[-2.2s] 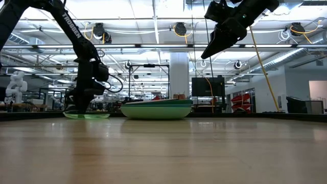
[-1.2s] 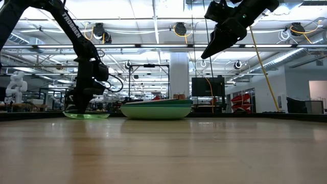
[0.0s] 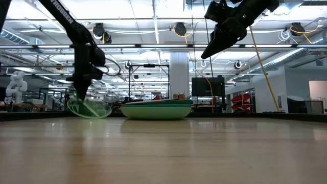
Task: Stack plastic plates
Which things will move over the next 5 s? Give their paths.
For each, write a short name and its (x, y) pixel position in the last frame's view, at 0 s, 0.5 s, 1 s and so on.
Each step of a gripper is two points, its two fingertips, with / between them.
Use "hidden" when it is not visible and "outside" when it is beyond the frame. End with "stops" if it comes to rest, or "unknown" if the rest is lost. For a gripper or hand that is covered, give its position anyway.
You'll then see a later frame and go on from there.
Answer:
translucent green plastic plate: (89, 108) (107, 86) (131, 66) (145, 68) (148, 79) (150, 90) (149, 99) (150, 102) (152, 102) (154, 102) (155, 102)
robot's left gripper: (83, 100)/(83, 100) (88, 80)/(88, 80) (117, 62)/(117, 62) (132, 64)/(132, 64) (138, 78)/(138, 78) (136, 80)/(136, 79) (135, 80)/(137, 79) (138, 80)/(139, 79) (145, 102)/(146, 102) (145, 102)/(147, 103) (127, 84)/(127, 84)

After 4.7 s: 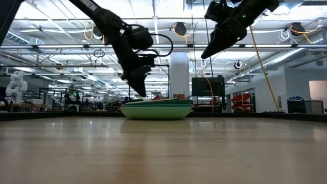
robot's left gripper: (144, 96)/(145, 96) (111, 81)/(110, 80) (79, 72)/(74, 70) (37, 89)/(27, 88) (4, 108)/outside (2, 90)/outside outside outside outside outside outside
robot's right gripper: (205, 56)/(204, 56) (204, 56)/(203, 56) (204, 56)/(204, 56) (204, 55)/(204, 56) (204, 55)/(203, 56) (201, 52)/(200, 53) (199, 49)/(198, 50) stops

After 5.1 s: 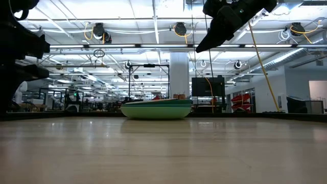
translucent blue plastic plate: hidden hidden hidden hidden hidden (11, 122) (27, 124) (33, 124) stops
robot's left gripper: outside outside outside outside outside (25, 123)/(20, 124) (49, 116)/(47, 118) (72, 108)/(71, 109) (73, 98)/(71, 98) (61, 108)/(59, 108) (62, 108)/(60, 108)

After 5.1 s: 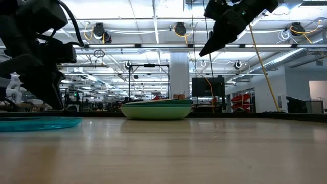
translucent blue plastic plate: (34, 124) (34, 124) (34, 124) (34, 124) (34, 124) (37, 123) (40, 122) (60, 114) (98, 91) (135, 72) (146, 86)
robot's left gripper: (62, 108)/(60, 108) (63, 108)/(62, 108) (63, 110)/(60, 110) (58, 121)/(54, 122) (55, 123)/(52, 124) (56, 121)/(55, 121) (56, 120)/(56, 120) (70, 106)/(70, 106) (105, 71)/(105, 71) (124, 61)/(124, 61) (137, 76)/(137, 76)

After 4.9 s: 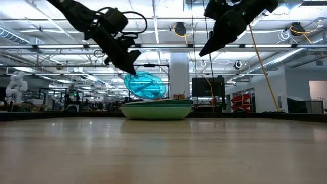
translucent blue plastic plate: (145, 85) (148, 88) (149, 92) (151, 102) stops
robot's left gripper: (135, 73)/(135, 73) (139, 78)/(139, 78) (138, 81)/(139, 80) (136, 81)/(140, 80) (143, 73)/(147, 73) (127, 53)/(128, 51) (109, 41)/(107, 37) (91, 45)/(88, 41) (84, 43)/(81, 38) (83, 41)/(79, 36) (82, 53)/(78, 48)
robot's right gripper: (203, 53)/(202, 54) (204, 54)/(203, 55) (204, 54)/(203, 55) (204, 54)/(203, 55) (210, 60)/(208, 60) (220, 43)/(218, 44) (239, 52)/(237, 54) (251, 58)/(249, 59) (258, 55)/(256, 56) (254, 54)/(251, 55) (253, 61)/(250, 62)

